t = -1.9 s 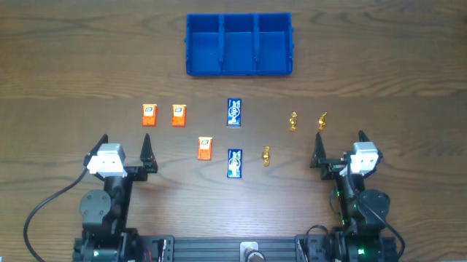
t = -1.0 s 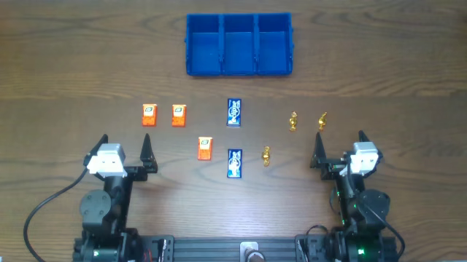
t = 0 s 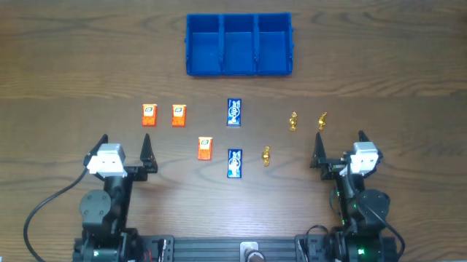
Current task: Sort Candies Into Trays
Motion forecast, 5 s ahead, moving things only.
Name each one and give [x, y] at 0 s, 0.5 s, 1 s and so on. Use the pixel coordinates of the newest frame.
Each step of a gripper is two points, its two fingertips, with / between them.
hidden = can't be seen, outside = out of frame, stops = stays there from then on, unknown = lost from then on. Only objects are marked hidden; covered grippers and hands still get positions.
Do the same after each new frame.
orange Tic Tac box: [149, 115] [149, 115] [149, 115] [149, 115] [149, 115] [149, 115] [157, 104] [178, 77] [198, 49] [204, 51] [203, 55]
robot's left gripper: [111, 130]/[151, 133] [111, 130]/[151, 133] [112, 130]/[151, 133] [109, 100]/[150, 103] [134, 107]/[166, 108] [137, 105]/[167, 107] [146, 105]/[159, 106] [162, 67]/[174, 68] [203, 13]/[216, 13] [199, 27]/[214, 27] [167, 42]/[205, 41]

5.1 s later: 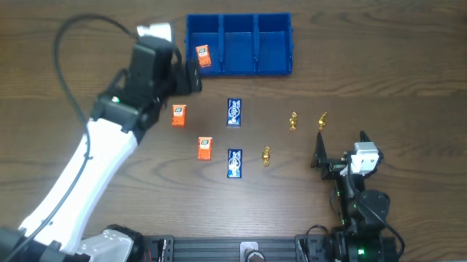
orange Tic Tac box: [179, 115] hidden hidden hidden hidden hidden [205, 61] [205, 61] [205, 61] [205, 61] hidden
robot's left gripper: [165, 65]/[202, 65] [168, 111]/[198, 110] [176, 113]/[190, 112] [188, 57]/[201, 58] [202, 30]/[213, 29] [191, 32]/[221, 29] [195, 110]/[229, 109] [194, 141]/[223, 140] [199, 144]/[222, 144] [207, 144]/[217, 144] [207, 24]/[222, 23]

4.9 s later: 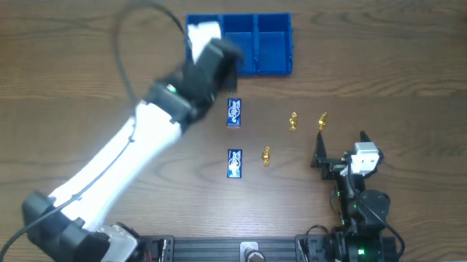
robot's left gripper: [219, 61]/[232, 61] [198, 28]/[210, 26] [191, 31]/[219, 27] [101, 54]/[143, 46] [96, 123]/[139, 124] [109, 130]/[149, 132] stops
robot's right gripper: [320, 133]/[360, 131] [320, 133]/[360, 131] [320, 133]/[360, 131] [320, 133]/[360, 131] [320, 133]/[360, 131] [320, 133]/[360, 131] [320, 133]/[359, 131] [296, 123]/[331, 113] [233, 135]/[267, 130] [217, 167]/[251, 165] [221, 164]/[249, 164]

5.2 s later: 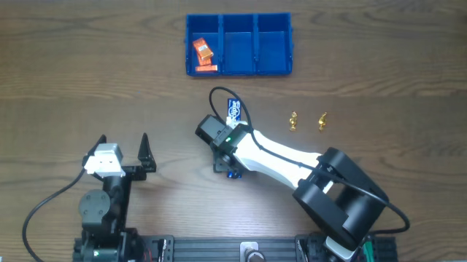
blue Eclipse gum pack: [234, 163] [233, 156] [231, 145] hidden [236, 38] [237, 44] [238, 52] [239, 56] [239, 56] hidden [239, 56]
robot's right gripper: [225, 163]/[246, 164] [228, 161]/[239, 161] [225, 57]/[239, 57] [239, 29]/[250, 30] [232, 30]/[243, 30] [223, 40]/[256, 39] [210, 82]/[245, 78] [222, 117]/[248, 117] [230, 116]/[238, 116] [238, 36]/[249, 36] [236, 41]/[245, 40]

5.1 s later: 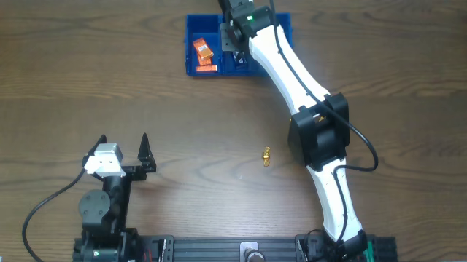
gold wrapped candy: [266, 156] [266, 156] [266, 156] [266, 156] hidden hidden hidden hidden [272, 60] stops
robot's right gripper: [234, 40]/[244, 40] [229, 43]/[252, 42] [252, 87]/[278, 85] [258, 154]/[279, 154] [257, 156]/[273, 156] [261, 156]/[267, 156] [272, 74]/[278, 75] [273, 37]/[279, 37] [264, 40]/[283, 41] [284, 92]/[305, 93] [283, 123]/[302, 124]

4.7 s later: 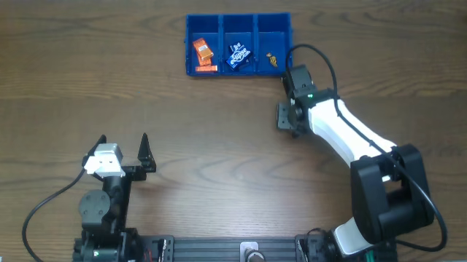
robot's right gripper: [283, 119]/[303, 121] [284, 121]/[303, 123] [289, 120]/[300, 121] [281, 114]/[286, 114] [277, 29]/[282, 29] [267, 38]/[285, 38] [303, 64]/[331, 66] [313, 121]/[336, 127] [314, 119]/[332, 125] [320, 120]/[325, 121] [299, 67]/[305, 68]

